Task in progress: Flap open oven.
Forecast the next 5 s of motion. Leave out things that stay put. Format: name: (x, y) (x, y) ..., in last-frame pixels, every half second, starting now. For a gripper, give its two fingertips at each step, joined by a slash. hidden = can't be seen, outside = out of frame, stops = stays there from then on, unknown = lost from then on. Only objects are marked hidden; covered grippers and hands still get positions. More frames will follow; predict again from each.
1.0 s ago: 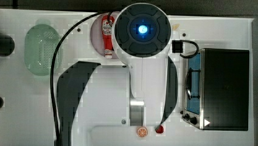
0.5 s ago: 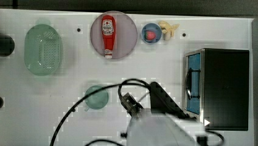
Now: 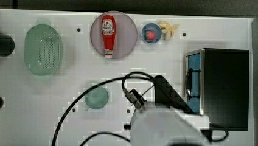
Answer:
blue oven door with black handle: (193, 83) (193, 83) (193, 83) (193, 83) (193, 83) (193, 83) (193, 83) (190, 83) (183, 83) (176, 83) (171, 82)
gripper: (150, 113)/(140, 101) (156, 109)/(150, 101) (178, 98)/(171, 93) (200, 86)/(192, 84) (206, 88)/(199, 87) (201, 91)/(195, 90) (200, 88)/(194, 88) (194, 86)/(188, 86) (180, 83)/(174, 83) (167, 83)/(162, 83) (158, 86)/(153, 86)

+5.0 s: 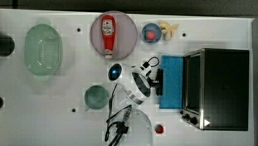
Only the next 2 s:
gripper: (158, 86)/(153, 86) (157, 85)/(152, 85) (143, 76)/(138, 74) (146, 63)/(140, 59) (152, 73)/(146, 66)

